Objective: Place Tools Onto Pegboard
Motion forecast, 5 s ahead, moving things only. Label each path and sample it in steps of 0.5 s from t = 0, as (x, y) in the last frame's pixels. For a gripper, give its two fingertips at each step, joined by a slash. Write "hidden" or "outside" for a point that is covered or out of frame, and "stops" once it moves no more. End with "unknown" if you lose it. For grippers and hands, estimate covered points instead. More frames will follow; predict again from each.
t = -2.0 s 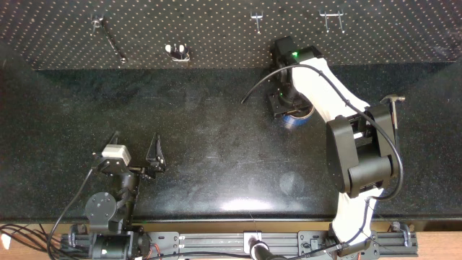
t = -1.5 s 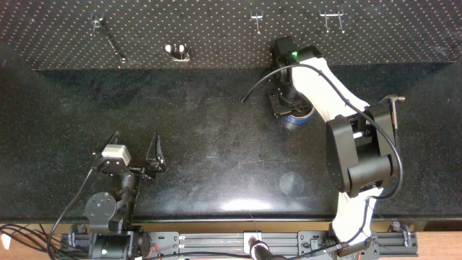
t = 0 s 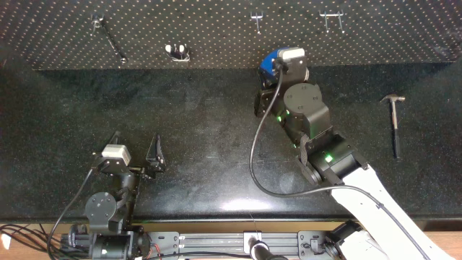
blue tape roll: (284, 71) (267, 61) (266, 56) (262, 45) (262, 36) (262, 30) (261, 27) (260, 26) (258, 28) (256, 29) (253, 32)
robot's right gripper: (256, 67)/(257, 66) (238, 54)/(239, 54) (237, 44)/(238, 44) (238, 36)/(240, 36) (237, 27)/(238, 27) (235, 23)/(237, 23) (236, 19)/(237, 19) (235, 18)/(236, 19) (231, 18)/(241, 19) (229, 22)/(240, 24) (229, 26)/(240, 27)

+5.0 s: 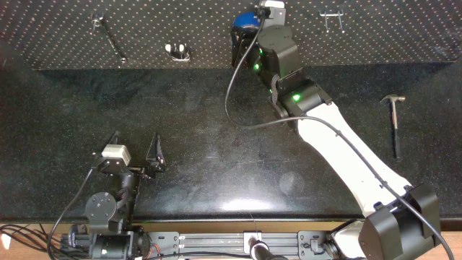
claw hammer with black grip: (394, 124) (394, 124) (394, 124) (394, 124) (394, 124) (394, 124) (394, 124) (394, 124) (395, 124) (395, 124) (392, 105)
robot's right gripper: (229, 26)/(240, 27) (233, 39)/(244, 39) (281, 92)/(290, 95) (354, 131)/(383, 141) (391, 139)/(422, 152) (392, 136)/(422, 140) (383, 124)/(410, 128) (382, 130)/(409, 132) (392, 132)/(402, 132) (397, 132)/(398, 132) (393, 110)/(395, 110)

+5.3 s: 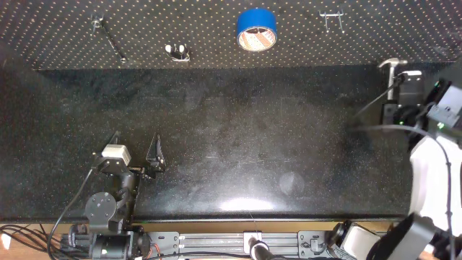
claw hammer with black grip: (391, 94) (371, 78) (351, 62) (334, 49) (329, 45) (330, 38) stops
robot's right gripper: (387, 100)/(388, 100) (356, 72)/(357, 72) (336, 63)/(338, 63) (324, 61)/(326, 61) (321, 51)/(323, 51) (315, 53)/(327, 51) (307, 55)/(337, 51) (336, 104)/(373, 103) (323, 147)/(356, 149) (317, 160)/(349, 161) (327, 128)/(369, 125)

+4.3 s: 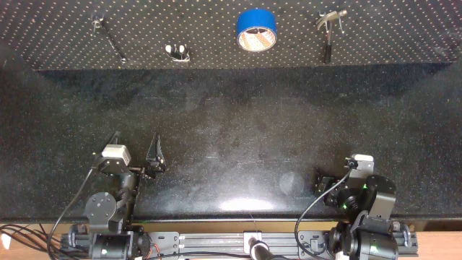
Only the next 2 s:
robot's right gripper: (316, 167)/(347, 171) (331, 128)/(375, 123) (329, 131)/(369, 130) stops

